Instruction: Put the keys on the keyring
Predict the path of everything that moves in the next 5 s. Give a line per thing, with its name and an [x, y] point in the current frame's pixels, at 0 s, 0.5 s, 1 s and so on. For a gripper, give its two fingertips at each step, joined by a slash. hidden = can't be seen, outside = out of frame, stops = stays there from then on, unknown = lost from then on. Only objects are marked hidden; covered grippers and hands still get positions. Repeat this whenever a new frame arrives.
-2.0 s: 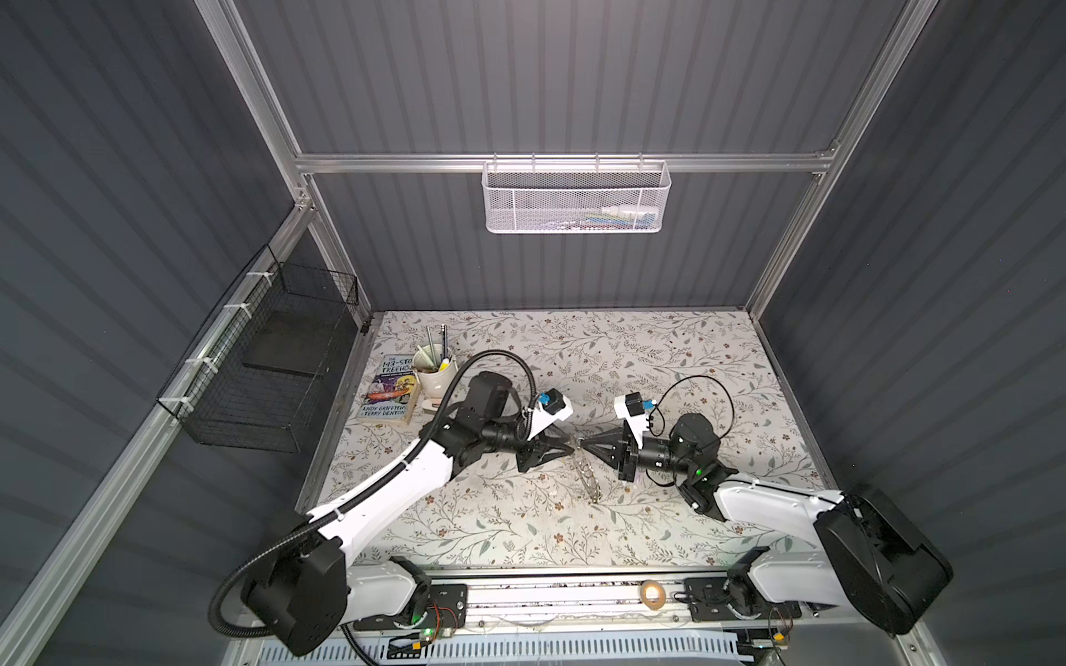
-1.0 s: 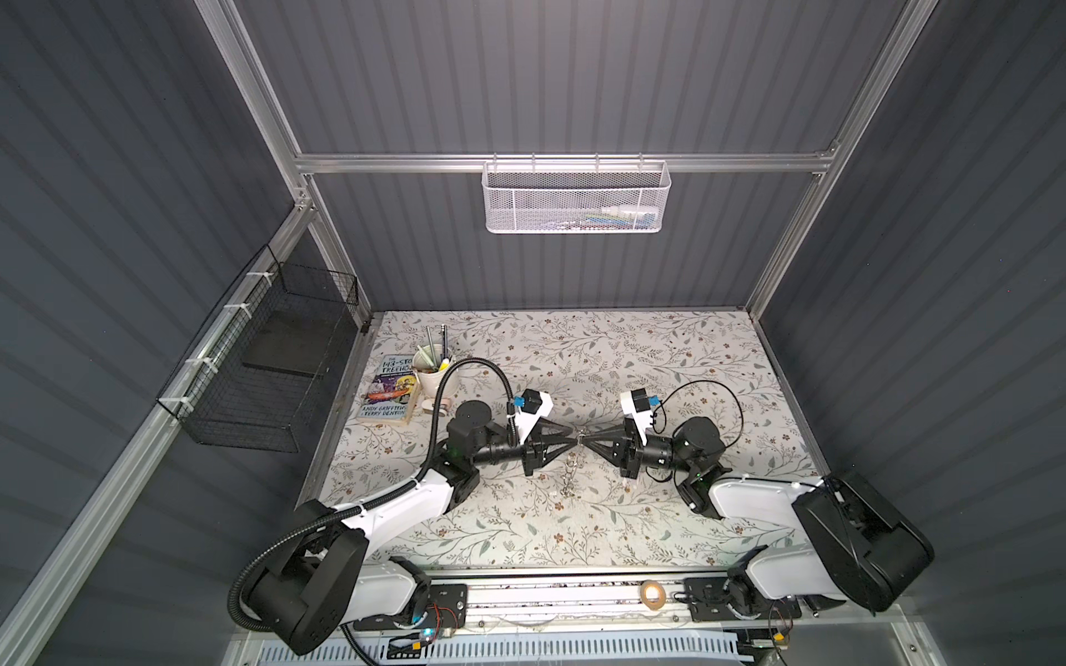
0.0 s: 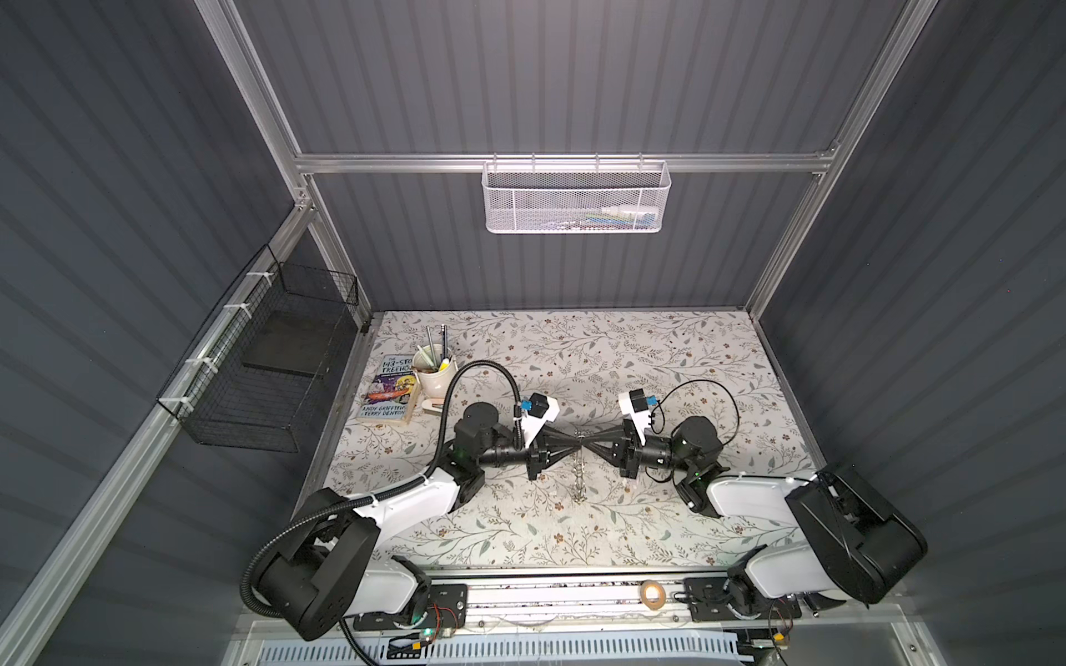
large metal keyring: [578, 473] [578, 473] [576, 471] [576, 468] [578, 471] [586, 476] [594, 480] stops
robot's right gripper: [582, 442]/[582, 442] [586, 442]/[587, 432] [598, 430]/[602, 418] [600, 425]/[612, 415] [605, 416]/[625, 411] [614, 418]/[635, 414] [618, 425]/[639, 419] [616, 433]/[632, 424] [608, 445]/[619, 435] stops

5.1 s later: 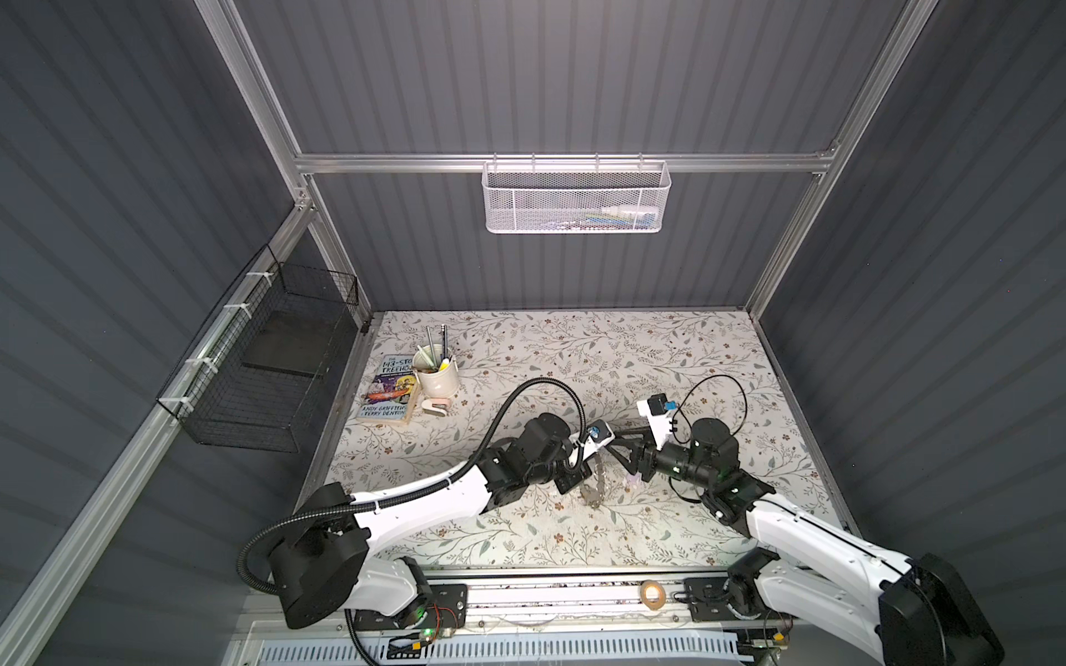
robot's left gripper: [594, 455]/[594, 456] [591, 454]/[591, 455] [588, 448]/[588, 449] [590, 455]/[590, 456] [590, 458]/[590, 458] [589, 456]/[589, 456] [589, 454]/[589, 455] [574, 436]/[580, 447] [572, 442]/[579, 455] [582, 446]/[586, 458] [582, 452]/[585, 460]
robot's right gripper: [605, 443]/[614, 434] [604, 445]/[612, 437] [601, 451]/[608, 442] [596, 458]/[601, 449] [595, 458]/[597, 455] stops

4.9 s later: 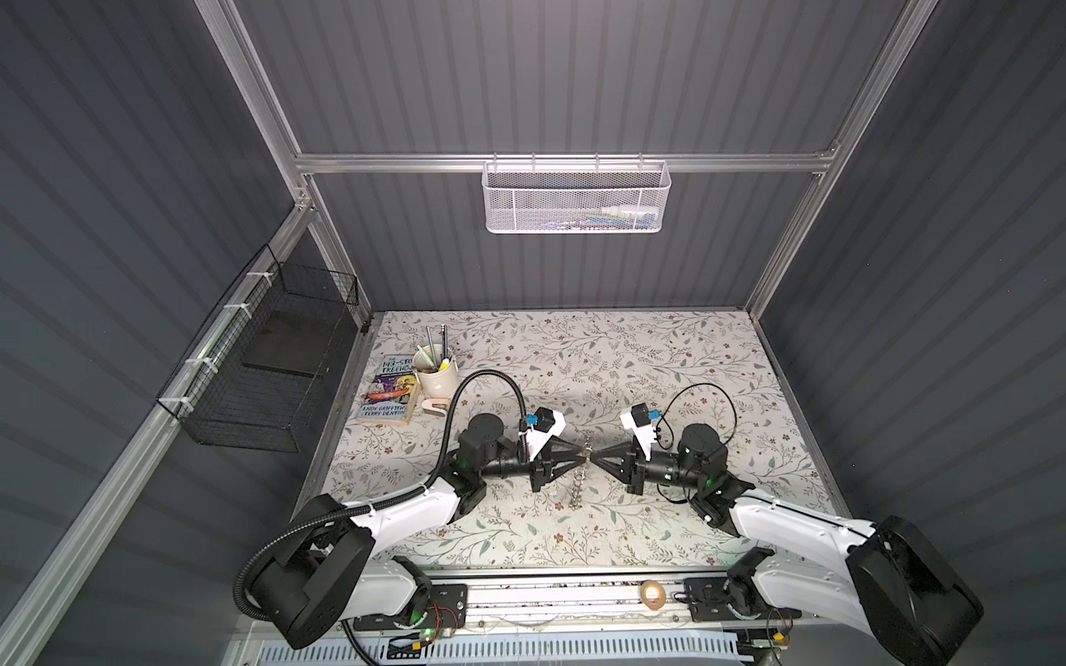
robot's right gripper: [591, 457]/[591, 457] [590, 458]/[591, 458] [590, 459]/[590, 458] [589, 460]/[589, 460] [589, 462]/[589, 462] [591, 459]/[592, 456] [604, 451]/[608, 441] [603, 452]/[608, 442] [594, 461]/[597, 455] stops

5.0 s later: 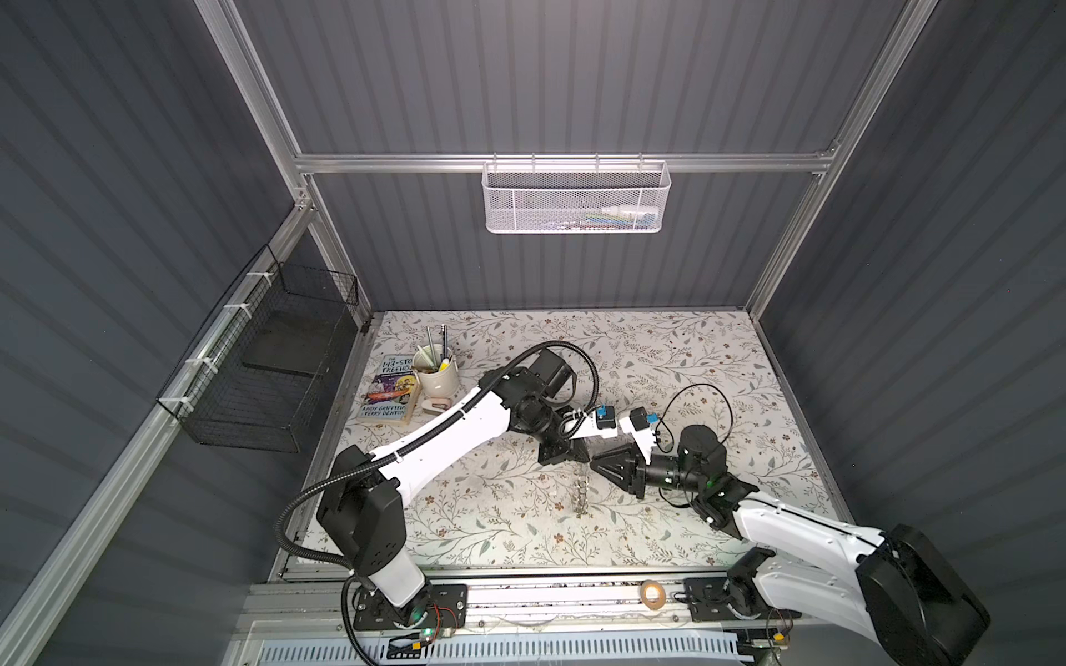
robot's left gripper: [587, 461]/[587, 461] [588, 462]/[588, 463] [589, 460]/[589, 461] [589, 454]/[589, 461] [569, 425]/[574, 439] [572, 446]/[577, 455] [584, 458]/[586, 463] [587, 463]/[587, 465] stops

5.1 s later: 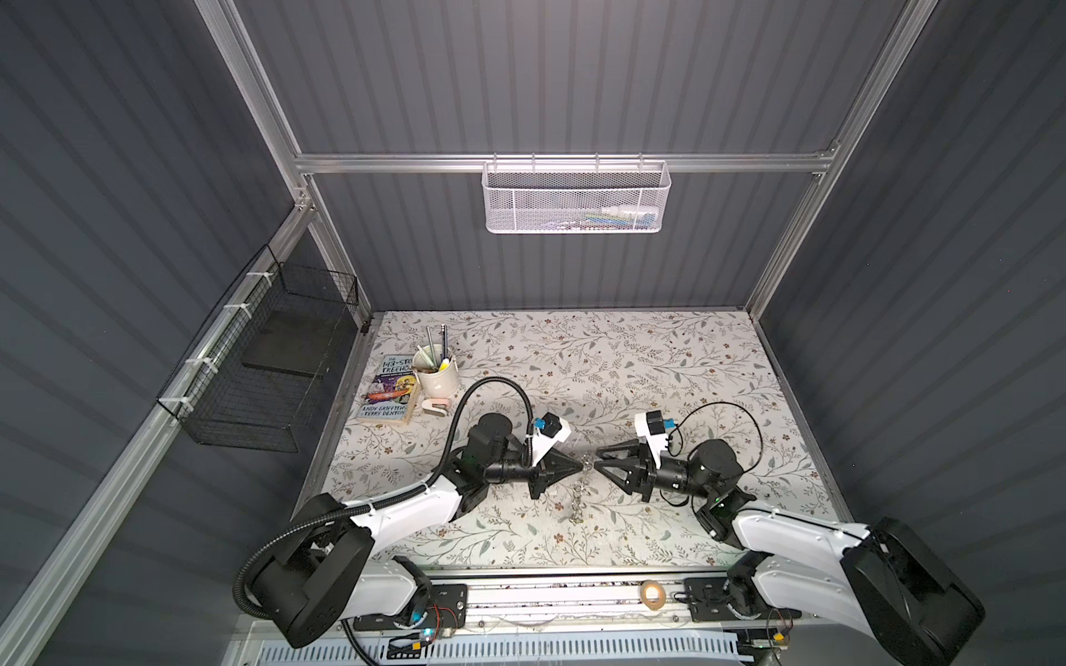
robot's left gripper: [582, 467]/[582, 468] [589, 455]/[589, 455] [586, 450]/[586, 451] [586, 457]/[586, 457] [588, 461]/[588, 461] [587, 459]/[587, 459] [566, 439]/[572, 453] [573, 454]/[578, 470] [581, 454]/[583, 462] stops
robot's right gripper: [595, 464]/[597, 452] [609, 448]/[621, 432] [603, 455]/[611, 442] [594, 463]/[599, 451] [593, 461]/[595, 455] [592, 460]/[592, 460] stops

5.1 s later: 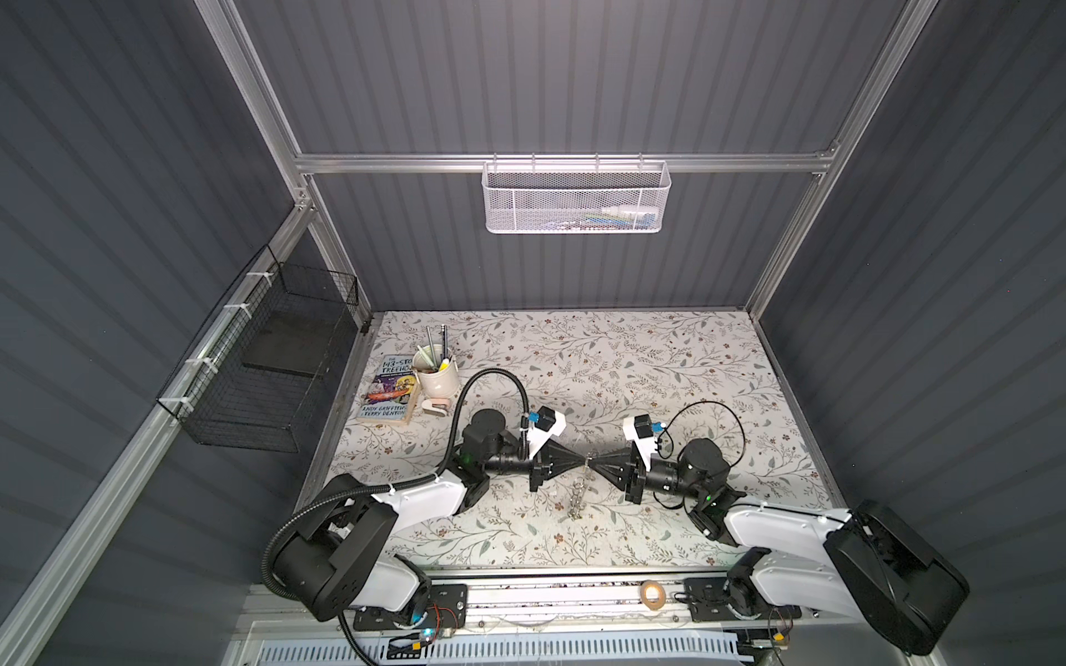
large metal keyring: [578, 488] [583, 485] [587, 482] [610, 467] [640, 447] [662, 435] stops
robot's left gripper: [584, 461]/[584, 461] [585, 461]/[585, 461] [576, 430]/[586, 457] [539, 418]/[566, 444] [560, 447]/[578, 462] [607, 446]/[615, 458] [623, 461]/[627, 468] [629, 464]/[631, 467] stops
robot's right gripper: [589, 463]/[589, 461] [588, 462]/[588, 462] [592, 456]/[592, 456] [610, 436]/[610, 436] [654, 410]/[655, 410] [695, 413]/[696, 413] stops

